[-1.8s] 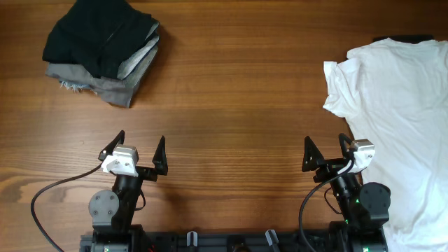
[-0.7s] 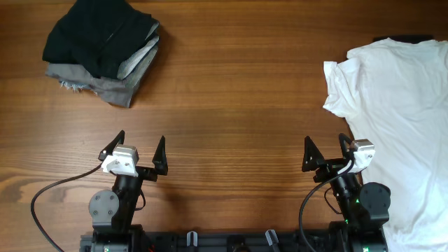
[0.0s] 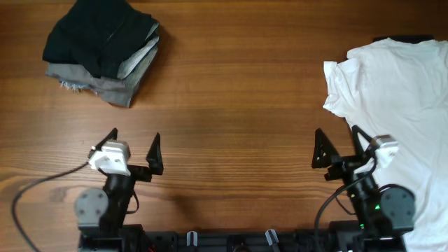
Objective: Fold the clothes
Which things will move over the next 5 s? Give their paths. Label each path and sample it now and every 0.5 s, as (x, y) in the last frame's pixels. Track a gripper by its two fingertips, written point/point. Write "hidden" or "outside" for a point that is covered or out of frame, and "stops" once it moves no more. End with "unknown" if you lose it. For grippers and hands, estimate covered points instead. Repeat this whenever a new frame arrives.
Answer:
white t-shirt: (402, 137) (403, 137) (404, 138) (404, 138) (403, 138) (402, 137) (402, 137) (365, 138) (319, 139) (299, 140) (298, 140)
robot's left gripper: (118, 130)/(156, 134) (114, 100)/(152, 97) (117, 100)/(155, 98) (117, 99)/(154, 97) (117, 96)/(154, 94) (117, 97)/(154, 95) (117, 97)/(154, 95) (117, 97)/(154, 95) (66, 76)/(117, 73) (88, 73)/(134, 71) (189, 95)/(215, 105)
robot's right gripper: (318, 130)/(352, 126) (309, 71)/(343, 78) (329, 85)/(350, 96) (349, 77)/(349, 78) (324, 93)/(332, 96) (304, 85)/(327, 88) (317, 90)/(317, 90) (367, 64)/(367, 64) (210, 76)/(215, 74) (227, 74)/(253, 67) (301, 58)/(330, 65)

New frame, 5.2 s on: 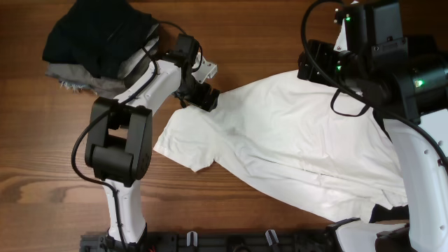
white t-shirt: (298, 140) (261, 141) (231, 142) (231, 141) (227, 136) (215, 125) (216, 115) (225, 104) (231, 97) stops
stack of folded black and grey clothes: (102, 52) (96, 54) (91, 55) stops
robot's left gripper: (191, 94)/(215, 105) (153, 119)/(153, 119) (131, 115)/(141, 112) (204, 73)/(226, 81) (182, 60)/(182, 60) (161, 39)/(161, 39) (157, 44)/(162, 44) (147, 59)/(171, 59) (120, 92)/(147, 92) (85, 100)/(116, 92) (82, 112)/(112, 101)
robot's right gripper: (301, 58)/(330, 65) (317, 56)/(350, 68) (312, 58)/(344, 69) (307, 60)/(338, 71) (307, 67)/(338, 79) (304, 100)/(329, 107) (318, 97)/(318, 97) (343, 4)/(377, 17) (304, 102)/(329, 111) (315, 159)/(321, 162) (337, 124)/(357, 134)

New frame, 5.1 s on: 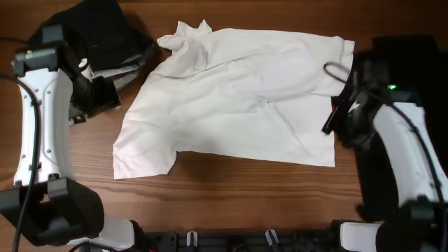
white t-shirt: (231, 97) (231, 97) (241, 100) (241, 101) (241, 102) (241, 104) (239, 107) (240, 108) (241, 109) (245, 111) (249, 115)
robot's left gripper: (87, 117)/(116, 106) (94, 128)/(120, 117) (115, 151)/(137, 135) (142, 153)/(142, 153) (109, 123)/(109, 123) (113, 157)/(131, 143) (150, 89)/(173, 91) (181, 80)/(181, 80) (198, 99)/(211, 102) (180, 119)/(184, 119) (196, 141)/(206, 142)
robot's right gripper: (326, 133)/(347, 145) (316, 149)/(324, 158) (339, 154)/(340, 154) (344, 151)/(344, 151) (351, 147)/(352, 147) (354, 142)/(355, 143) (347, 134)/(349, 135) stops

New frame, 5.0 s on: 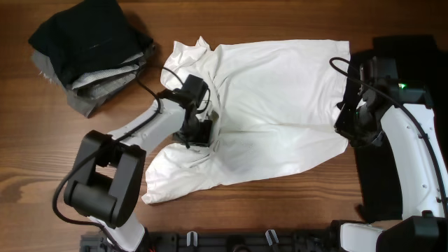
white t-shirt: (249, 115) (247, 114) (239, 113) (234, 113) (238, 112) (250, 117) (249, 109) (244, 109) (244, 109) (246, 105) (246, 106)
robot's left gripper: (199, 142)/(208, 142) (185, 115)/(201, 114) (171, 114)/(171, 114) (115, 100)/(120, 98) (120, 136)/(146, 126) (157, 135)/(161, 134) (144, 90)/(144, 90) (107, 127)/(132, 117) (139, 91)/(156, 88) (142, 50)/(147, 50) (135, 105)/(156, 101)
robot's right gripper: (346, 135)/(348, 136) (346, 133)/(348, 135) (346, 133)/(349, 134) (345, 132)/(349, 133) (364, 132)/(365, 132) (385, 137)/(386, 137) (384, 136)/(385, 137) (383, 136)/(385, 137) (383, 134)/(386, 137) (384, 132)/(387, 134) (381, 133)/(388, 138)

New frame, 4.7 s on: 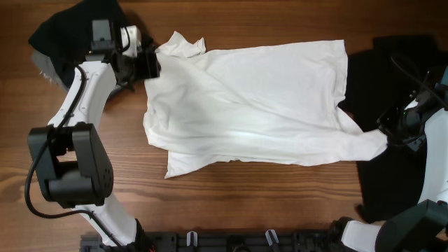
white t-shirt: (246, 106) (246, 106) (246, 106) (246, 106) (246, 106) (246, 108) (242, 114) (239, 120) (239, 120) (236, 120) (234, 119)
robot's left gripper: (135, 70)/(159, 67) (153, 150)/(170, 144) (171, 170)/(172, 170) (107, 146)/(114, 140) (155, 165)/(172, 154) (178, 176)/(178, 176) (129, 163)/(129, 163) (116, 181)/(132, 166) (145, 102)/(145, 102) (160, 79)/(160, 79) (148, 50)/(152, 49)
robot's right gripper: (382, 130)/(389, 136) (381, 132)/(388, 139) (381, 132)/(389, 139) (374, 124)/(383, 131) (358, 129)/(371, 141) (358, 127)/(372, 140) (358, 127)/(373, 141) (356, 129)/(375, 147) (360, 130)/(372, 142) (349, 137)/(359, 146) (341, 118)/(343, 119)

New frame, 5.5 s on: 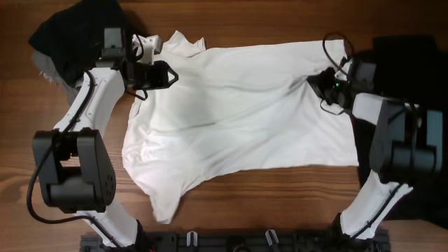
robot's left gripper: (169, 78)/(177, 77) (137, 95)/(146, 93) (132, 98)/(139, 96) (134, 101)/(141, 99) (148, 100)/(148, 100) (135, 112)/(138, 111) (132, 116)/(132, 116) (117, 120)/(131, 115) (123, 149)/(135, 142) (135, 141)/(135, 141) (103, 145)/(103, 145)
robot's right gripper: (309, 80)/(309, 80) (319, 78)/(326, 83) (313, 148)/(326, 158) (330, 163)/(343, 172) (325, 145)/(333, 150) (292, 143)/(297, 145) (290, 161)/(294, 165) (289, 160)/(294, 164) (293, 149)/(299, 154) (296, 148)/(302, 153) (323, 128)/(334, 135)

